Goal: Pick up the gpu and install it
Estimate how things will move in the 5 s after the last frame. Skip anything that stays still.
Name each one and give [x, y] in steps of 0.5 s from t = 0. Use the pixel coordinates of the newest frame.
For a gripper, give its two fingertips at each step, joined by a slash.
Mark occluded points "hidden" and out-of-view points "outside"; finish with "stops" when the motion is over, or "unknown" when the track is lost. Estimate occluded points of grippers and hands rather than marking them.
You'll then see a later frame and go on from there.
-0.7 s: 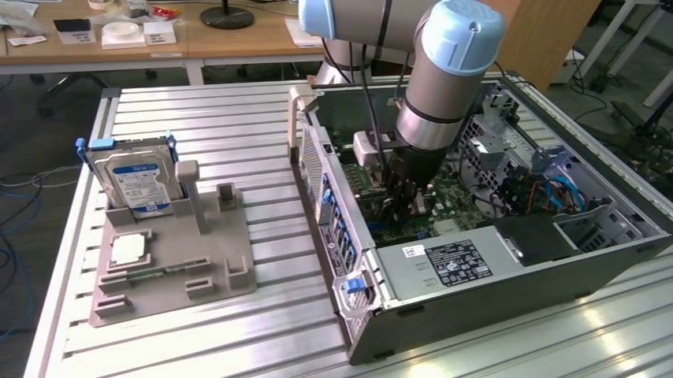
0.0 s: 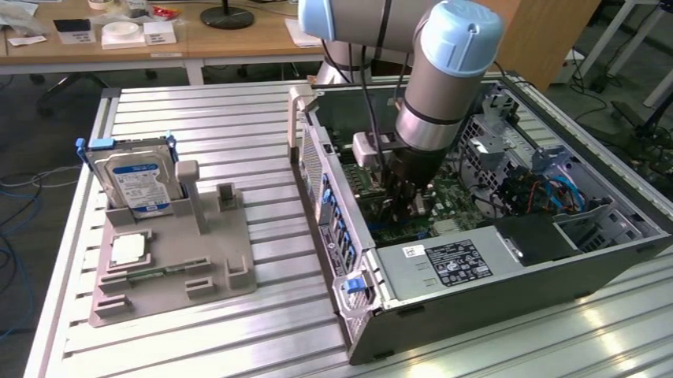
robot gripper: [397, 214]/[395, 209] [397, 216]/[395, 210] [396, 216]/[394, 211] [396, 216]/[394, 211] [397, 216]/[394, 209] [397, 216]/[394, 207] [397, 216]/[394, 206] [397, 216]/[393, 204] [399, 209]/[394, 197] [401, 202]/[396, 190] [402, 196]/[397, 185]

